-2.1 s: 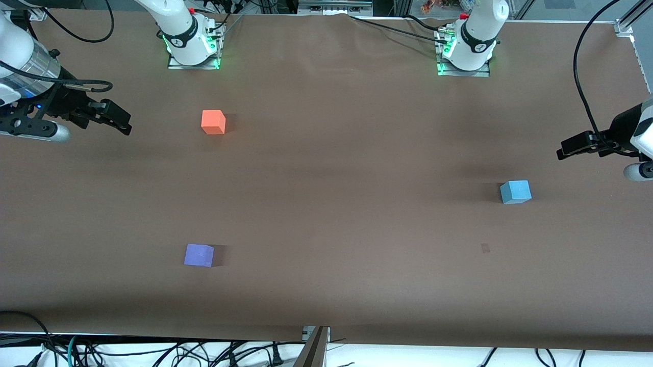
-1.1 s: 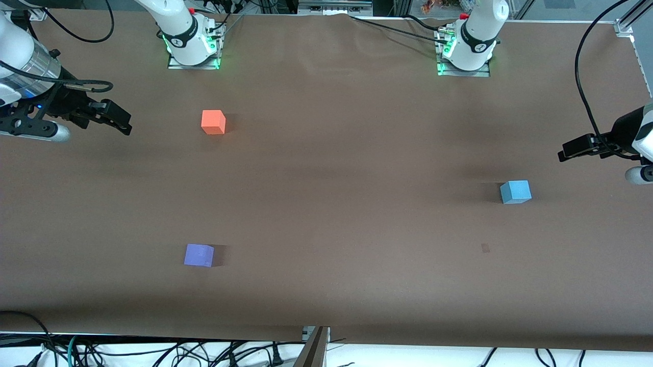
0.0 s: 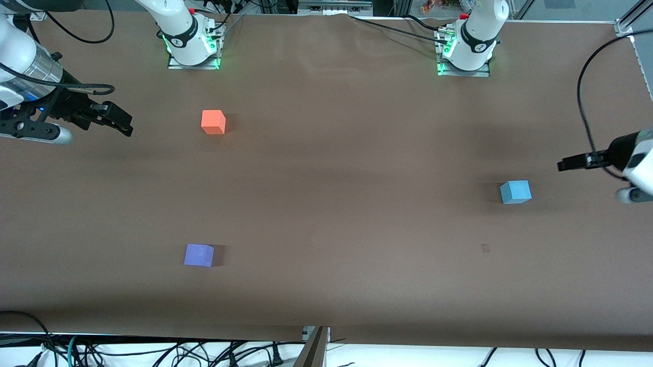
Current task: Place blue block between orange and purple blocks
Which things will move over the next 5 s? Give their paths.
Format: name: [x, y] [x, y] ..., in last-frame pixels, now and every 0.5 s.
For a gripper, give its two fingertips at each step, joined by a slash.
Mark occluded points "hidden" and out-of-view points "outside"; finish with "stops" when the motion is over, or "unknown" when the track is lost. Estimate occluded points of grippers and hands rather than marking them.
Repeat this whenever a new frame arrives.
light blue block: [515, 192] [515, 192] [515, 192] [515, 192] [515, 192] [515, 193] [496, 194] hidden hidden hidden [342, 185]
robot's left gripper: [559, 166]/[593, 163] [526, 199]/[553, 195] [512, 202]/[537, 199] [507, 195]/[532, 193] [505, 192]/[529, 189] [508, 193]/[524, 191] [502, 194]/[519, 194] [417, 183]/[434, 182] [345, 180]/[362, 179] [332, 181]/[348, 179] [342, 196]/[370, 190]
robot's right gripper: [91, 127]/[129, 133] [91, 128]/[130, 134] [91, 128]/[130, 134] [91, 129]/[130, 135] [94, 131]/[132, 137] [95, 132]/[132, 138] [95, 133]/[133, 139] [95, 134]/[133, 139] [95, 134]/[133, 139] [95, 134]/[133, 140] [90, 139]/[128, 146]

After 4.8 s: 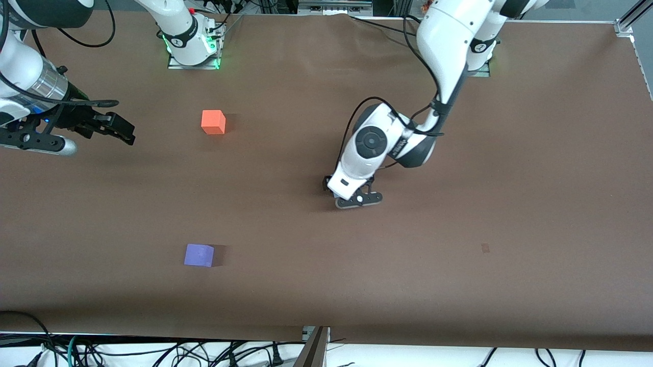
light blue block: hidden [342, 185] [342, 185] [342, 185] [342, 185] [342, 185] [342, 186] [308, 190] [248, 196] [200, 199] [203, 190]
robot's left gripper: [332, 189]/[355, 186] [379, 208]/[407, 198] [454, 204]/[482, 192] [548, 169]/[580, 162] [547, 143]/[586, 139] [545, 143]/[583, 139] [546, 145]/[584, 142] stops
robot's right gripper: [93, 135]/[131, 141] [90, 146]/[128, 153] [127, 163]/[162, 168] [233, 173]/[264, 174] [320, 174]/[349, 176] [326, 176]/[353, 175] [326, 176]/[351, 174] [326, 188]/[341, 187] [253, 197]/[269, 198] [188, 188]/[202, 190] [197, 180]/[210, 184]

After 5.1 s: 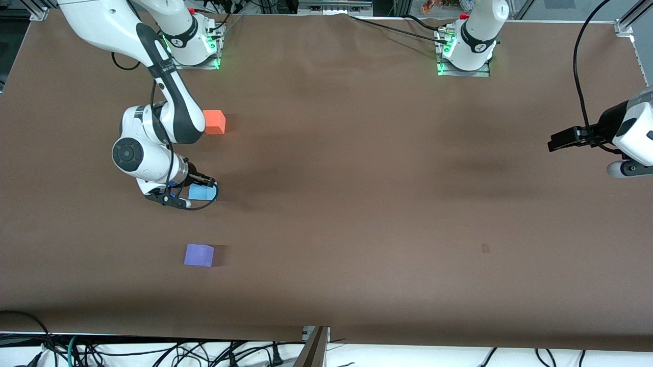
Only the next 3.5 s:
robot's right gripper: [197, 179]/[211, 183] [203, 178]/[216, 182] [198, 176]/[221, 184] [184, 175]/[210, 183] [151, 143]/[183, 149] [101, 114]/[138, 115] [87, 113]/[125, 112] [90, 115]/[128, 113]

